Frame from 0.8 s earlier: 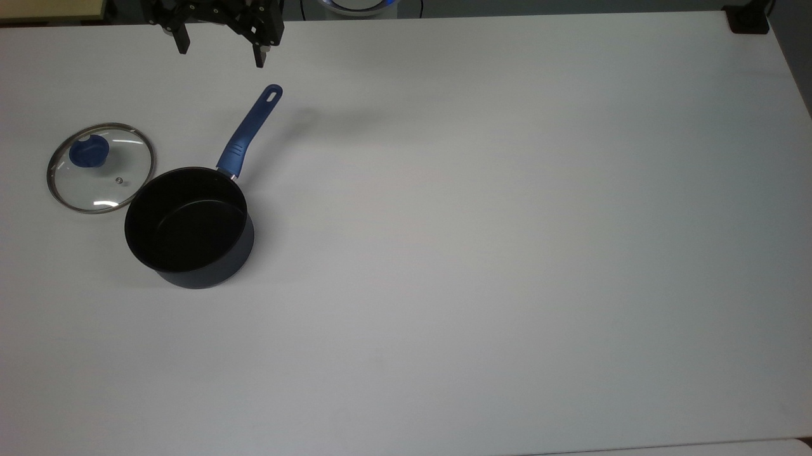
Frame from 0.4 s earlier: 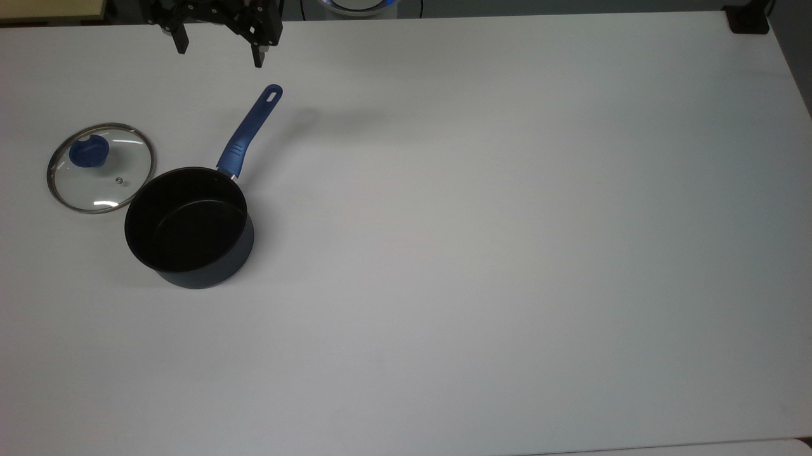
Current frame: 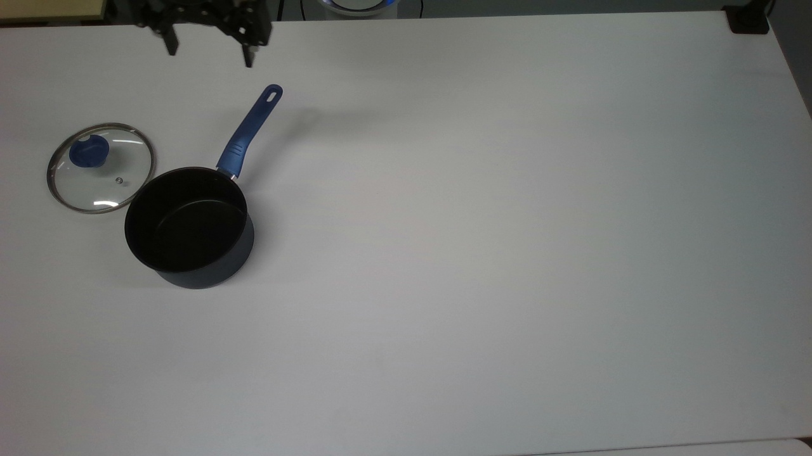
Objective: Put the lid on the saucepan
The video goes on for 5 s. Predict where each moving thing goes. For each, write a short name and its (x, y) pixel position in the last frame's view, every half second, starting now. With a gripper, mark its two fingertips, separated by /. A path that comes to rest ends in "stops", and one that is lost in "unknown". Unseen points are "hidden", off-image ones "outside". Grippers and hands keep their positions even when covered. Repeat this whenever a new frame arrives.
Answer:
glass lid with blue knob: (100, 167) (100, 167) (100, 167) (102, 167) (102, 166) (68, 168) (106, 193) (174, 222) (175, 218) (177, 218) (191, 219)
robot gripper: (173, 54)/(249, 67) (90, 97)/(162, 97) (74, 130)/(136, 125) (70, 157)/(120, 151) (70, 164)/(110, 158) (30, 164)/(76, 157) (70, 188)/(119, 177) (143, 217)/(192, 202) (146, 214)/(193, 199) (148, 214)/(195, 199) (162, 217)/(209, 203)

